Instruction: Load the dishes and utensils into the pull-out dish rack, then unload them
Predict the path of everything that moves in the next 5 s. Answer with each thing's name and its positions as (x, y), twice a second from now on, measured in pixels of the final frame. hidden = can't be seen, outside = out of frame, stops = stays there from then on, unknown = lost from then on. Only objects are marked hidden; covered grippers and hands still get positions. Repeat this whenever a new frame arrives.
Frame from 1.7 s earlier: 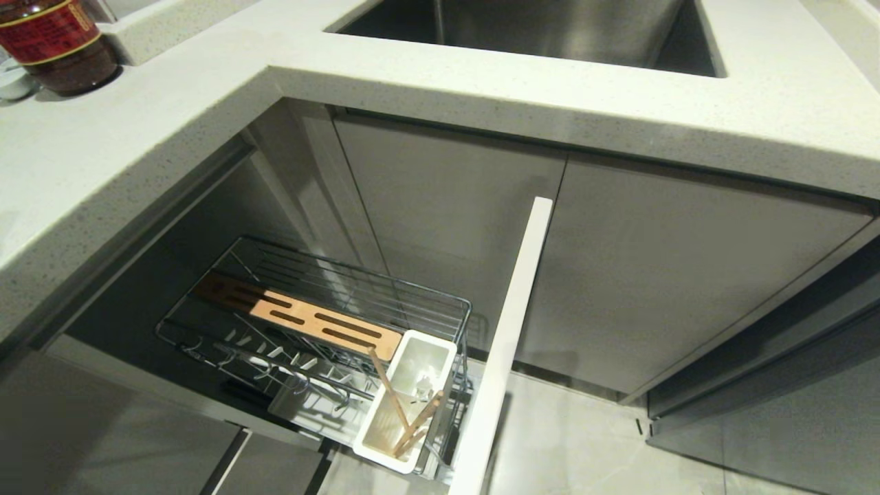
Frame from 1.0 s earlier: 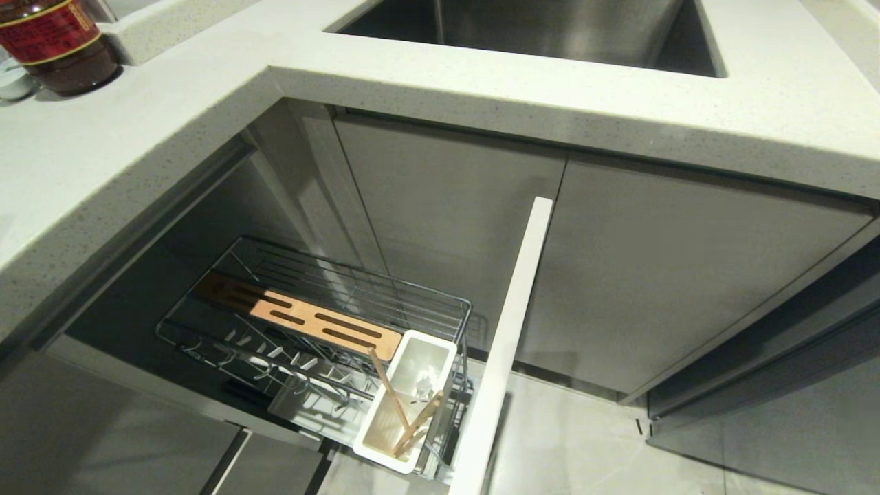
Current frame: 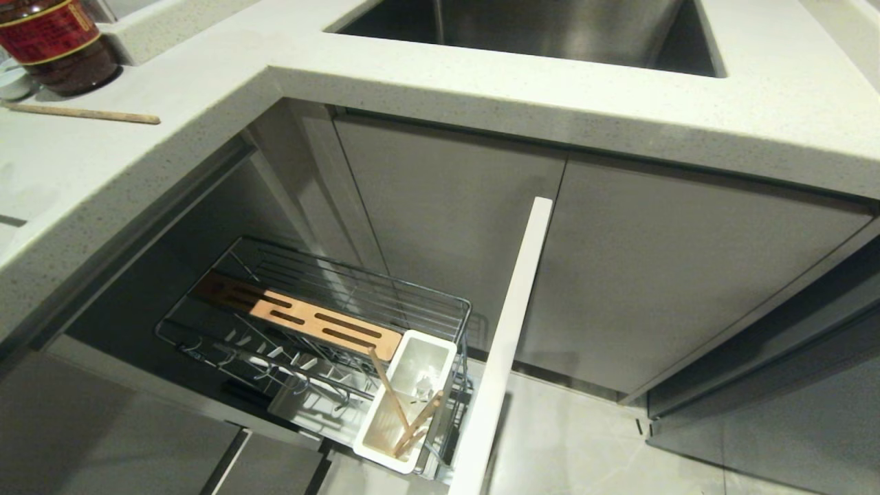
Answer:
pull-out dish rack with gray front: (366, 355) (366, 355) (366, 355) (366, 355) (366, 355) (359, 353) (345, 348) (312, 337) (272, 322) (233, 307) (209, 297)
robot's left gripper: outside outside (191, 100) (415, 269) (482, 306) (519, 361) (520, 389) (445, 356) (340, 320) (231, 293) (179, 284)

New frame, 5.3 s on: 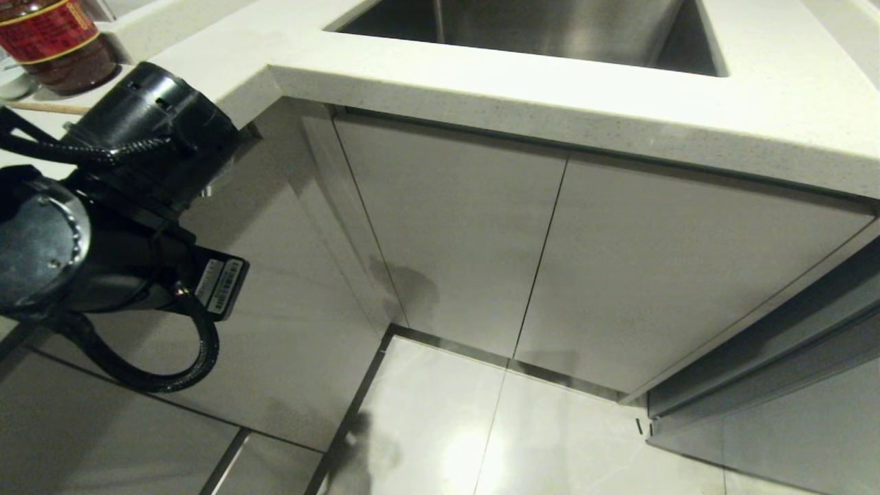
pull-out dish rack with gray front: (204, 294) (204, 294) (204, 294) (204, 294) (204, 294) (204, 294) (219, 302) (237, 311) (264, 334) (286, 357) (303, 381)
robot's left gripper: (188, 278) (174, 212) outside outside outside outside stops

